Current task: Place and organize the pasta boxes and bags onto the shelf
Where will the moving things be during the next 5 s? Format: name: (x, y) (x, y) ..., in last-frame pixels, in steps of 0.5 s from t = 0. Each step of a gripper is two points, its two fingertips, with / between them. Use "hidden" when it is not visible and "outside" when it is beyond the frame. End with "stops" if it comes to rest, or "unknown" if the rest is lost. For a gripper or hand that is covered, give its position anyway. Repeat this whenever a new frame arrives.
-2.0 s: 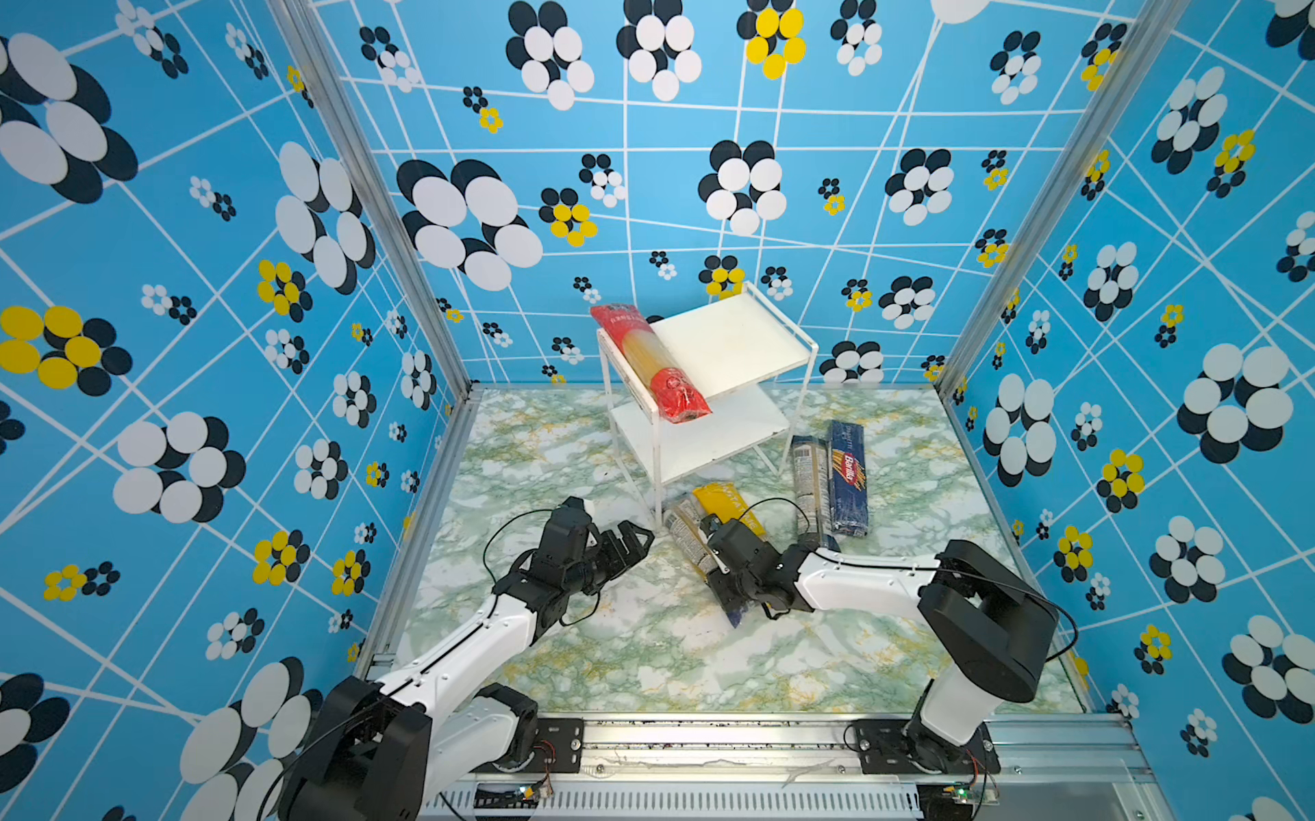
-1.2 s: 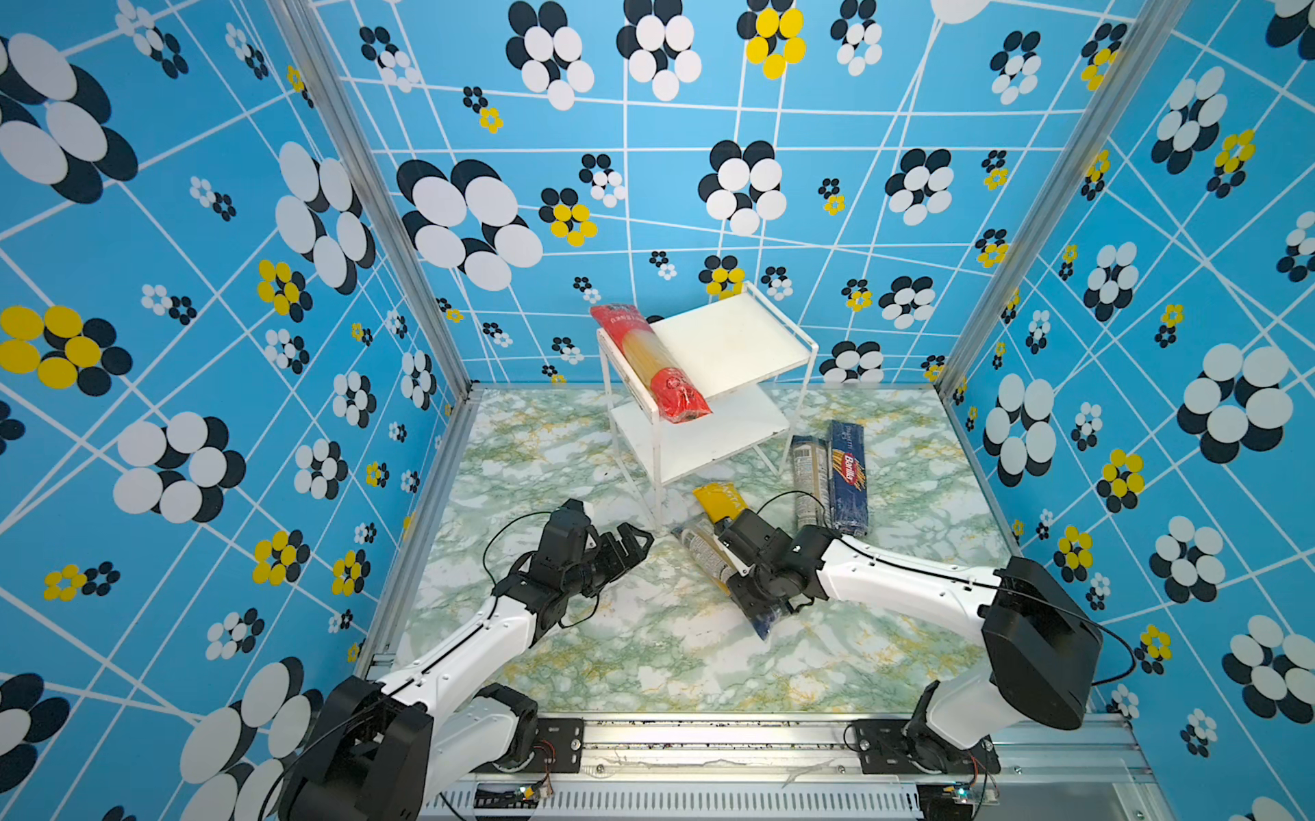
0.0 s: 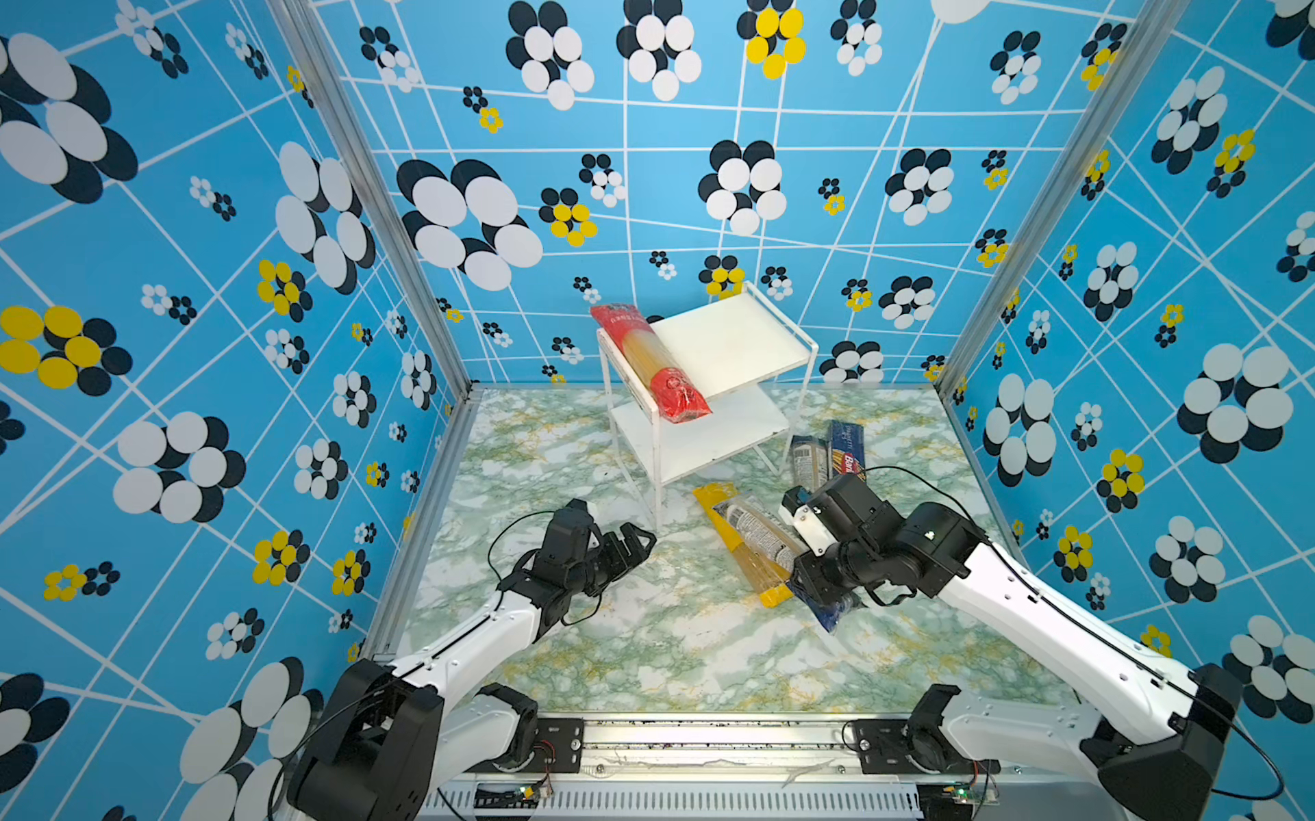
clear pasta bag with dark blue end: (783, 560) (801, 552) (816, 527) (822, 508) (820, 484) (814, 458) (809, 432) (798, 408) (784, 389) (769, 375) (757, 354)
robot's right gripper: (793, 581)/(809, 572) (808, 570)/(825, 560) (822, 548)/(840, 539) (832, 533)/(850, 523) (835, 506)/(853, 496) (833, 480)/(851, 469) (823, 463)/(841, 453) (812, 441)/(830, 431) (791, 417)/(809, 408) (777, 401)/(795, 393) (760, 383)/(777, 375)

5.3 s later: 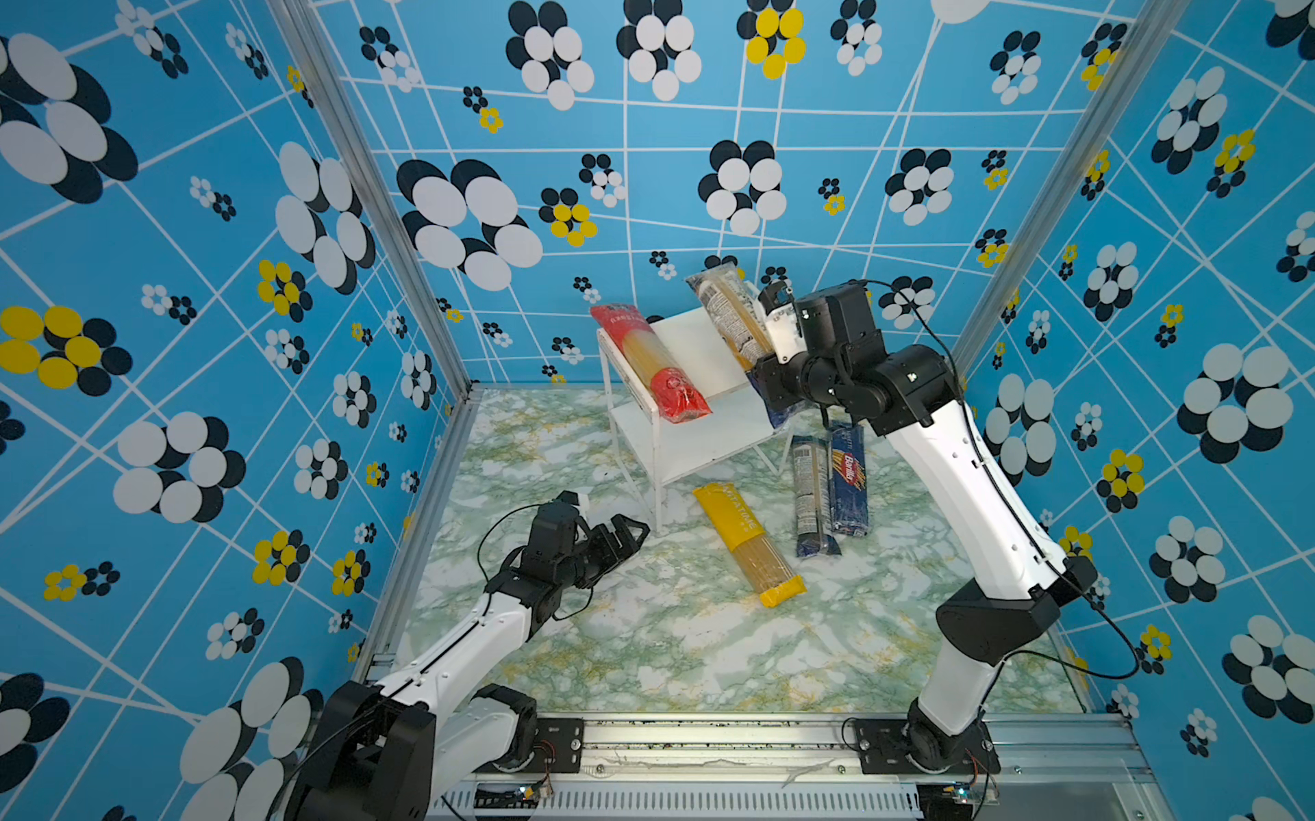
clear pasta bag with dark blue end: (750, 341) (737, 337) (726, 334) (717, 333) (711, 333) (709, 332) (709, 331) (708, 332) (706, 334) stops
robot's right gripper: (755, 371)/(772, 363) (742, 363)/(760, 357) (729, 361)/(746, 355) (721, 356)/(738, 351) (714, 358)/(730, 353) stops

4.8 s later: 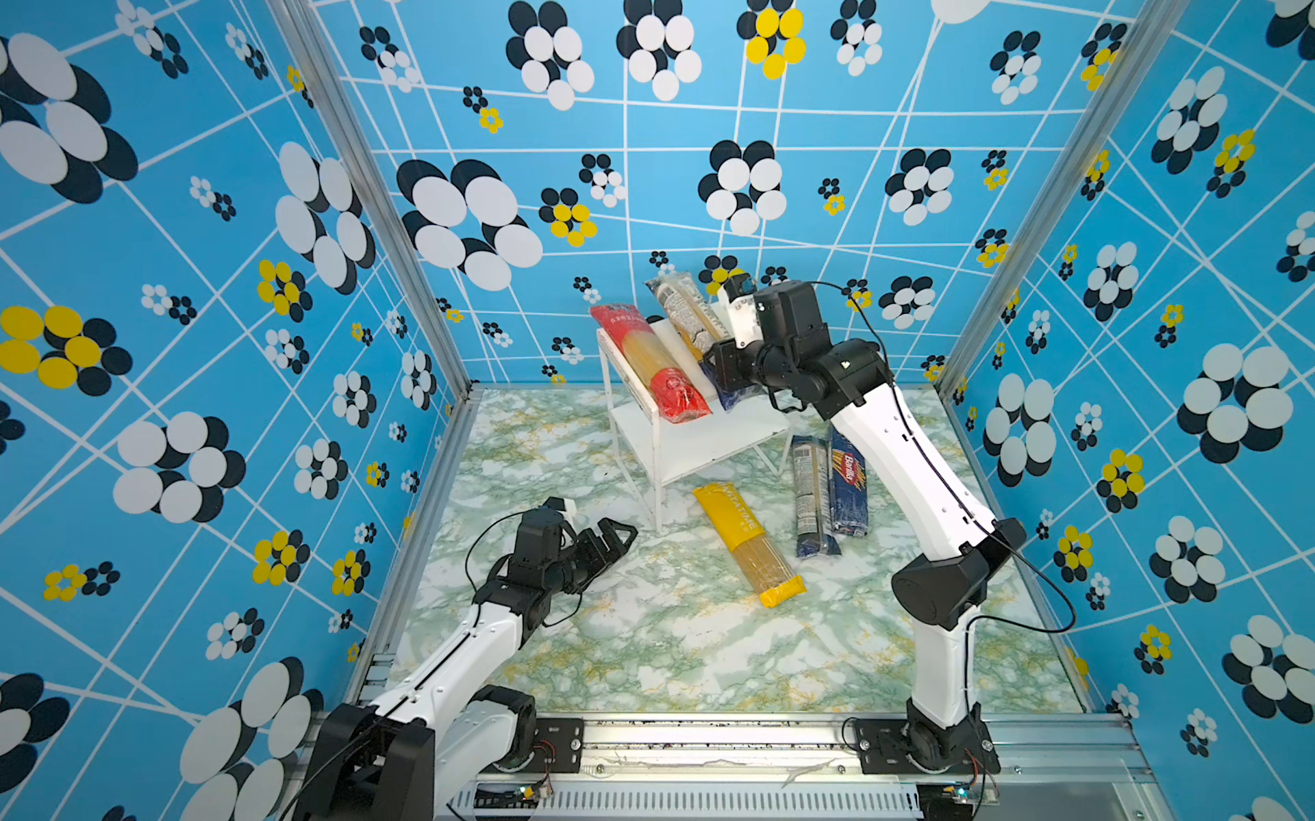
robot's left gripper: (605, 558)/(636, 531) (605, 557)/(635, 530) (605, 557)/(635, 530) (606, 558)/(636, 531) (607, 557)/(637, 530) (618, 562)/(649, 537) (623, 566)/(657, 542) (635, 568)/(670, 546) (640, 569)/(677, 549) stops
robot's right gripper: (706, 358)/(727, 352) (700, 357)/(729, 349) (704, 338)/(743, 325) (719, 343)/(767, 324) (747, 386)/(795, 363) (770, 441)/(817, 418) (785, 481)/(832, 459) (795, 518)/(840, 499) (791, 545)/(834, 530) (793, 559)/(837, 547) (785, 566)/(828, 556)

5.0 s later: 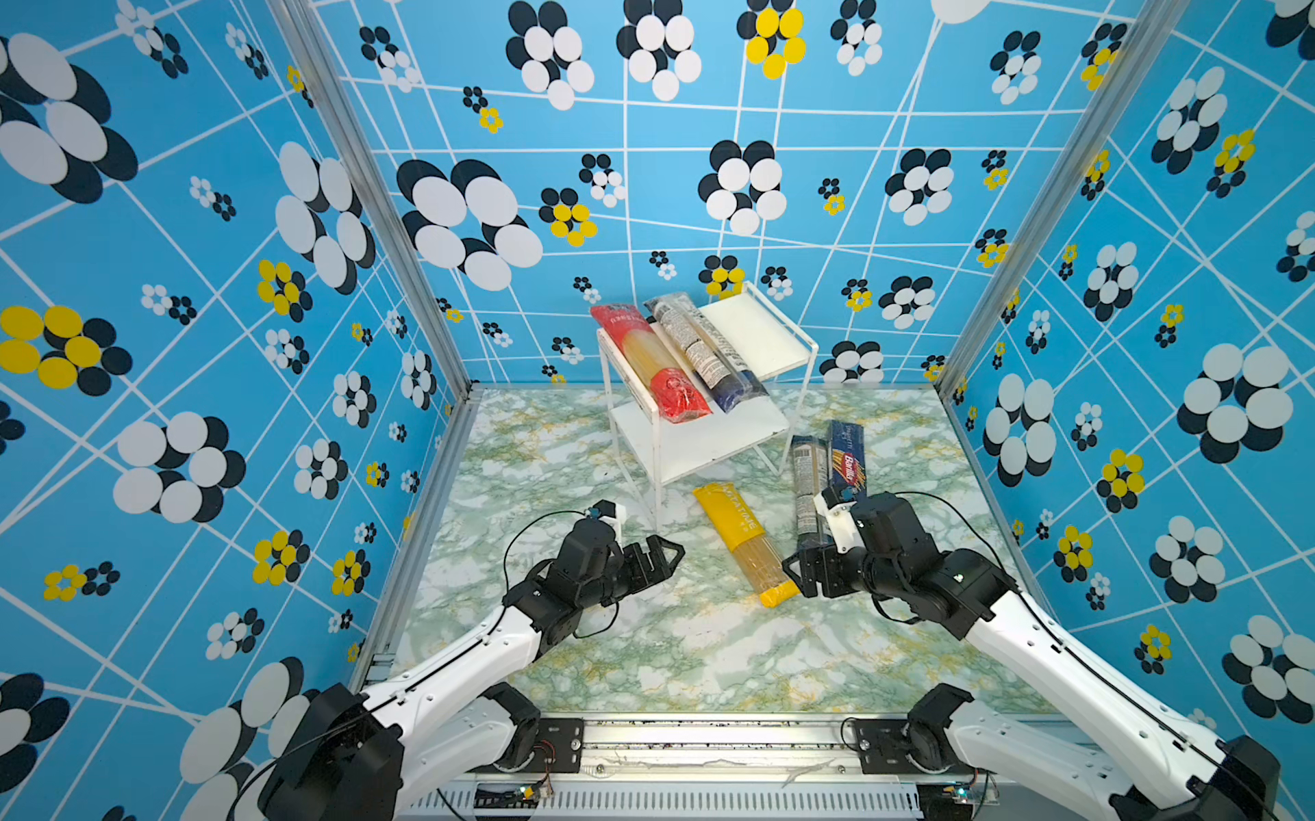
robot's right gripper: (784, 566)/(827, 556) (769, 572)/(808, 559) (762, 578)/(798, 559) (755, 580)/(789, 559) (755, 579)/(789, 563) (751, 571)/(786, 557) (750, 567)/(787, 555) (745, 561)/(783, 551) (740, 566)/(777, 557) (728, 584)/(766, 572) (724, 580)/(764, 568)

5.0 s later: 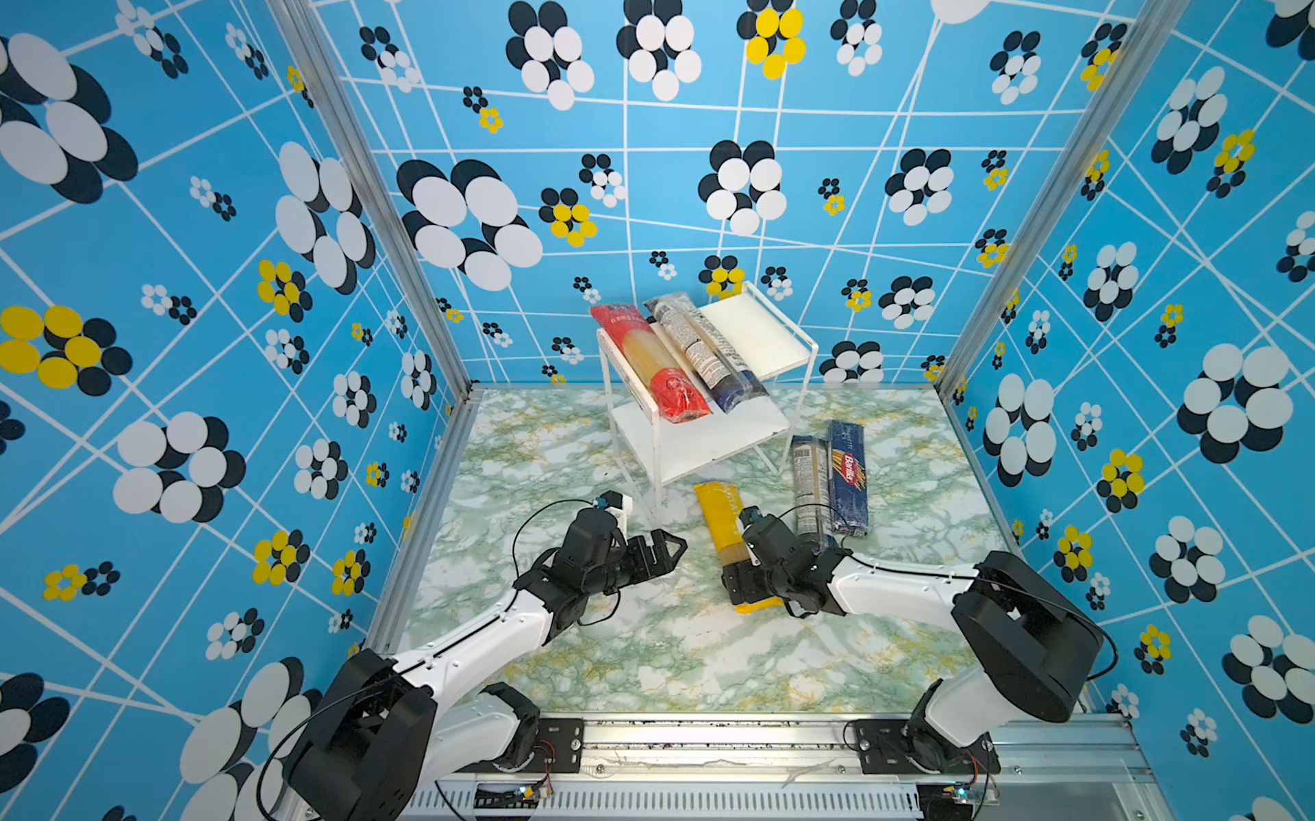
yellow pasta bag: (736, 546) (736, 546) (734, 546) (734, 545) (734, 544) (734, 545) (736, 553) (753, 558) (776, 562) (787, 562) (800, 561)
robot's right gripper: (724, 580)/(763, 567) (722, 581)/(762, 566) (718, 572)/(759, 560) (726, 569)/(755, 561) (728, 567)/(752, 561) (728, 568)/(750, 563) (734, 575)/(754, 569) (753, 578)/(772, 573) (775, 582)/(793, 577) (786, 590)/(804, 583) (802, 578)/(820, 571)

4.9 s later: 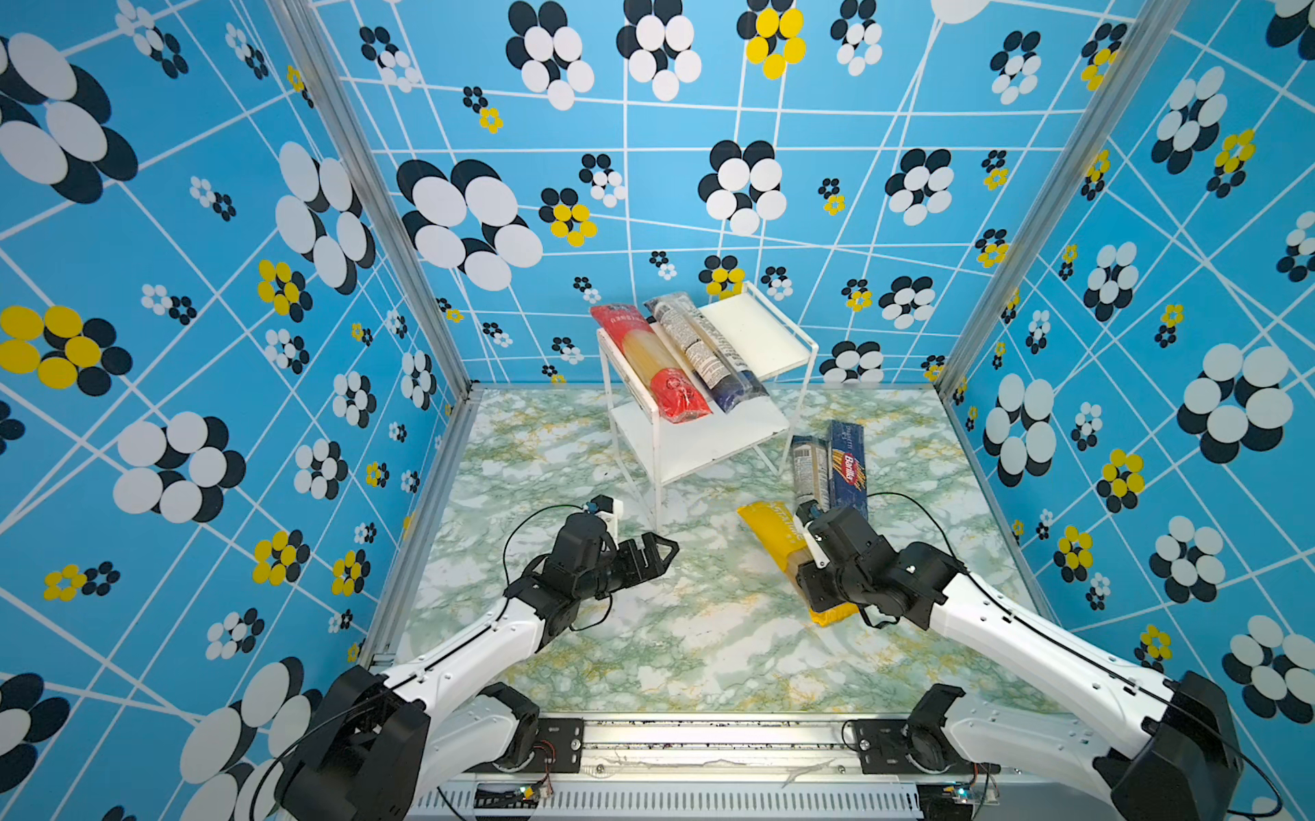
yellow pasta bag: (797, 562) (822, 552) (853, 533) (879, 495) (886, 454) (876, 418) (857, 384) (844, 355) (838, 333) (820, 304) (808, 300)
robot's right gripper: (799, 580)/(817, 573) (825, 570)/(844, 562) (858, 554)/(878, 546) (884, 518)/(906, 508) (898, 485)/(922, 473) (887, 448)/(910, 434) (868, 410)/(891, 396) (857, 382)/(880, 368) (846, 355)/(868, 341) (827, 328)/(848, 315) (810, 324)/(830, 311)

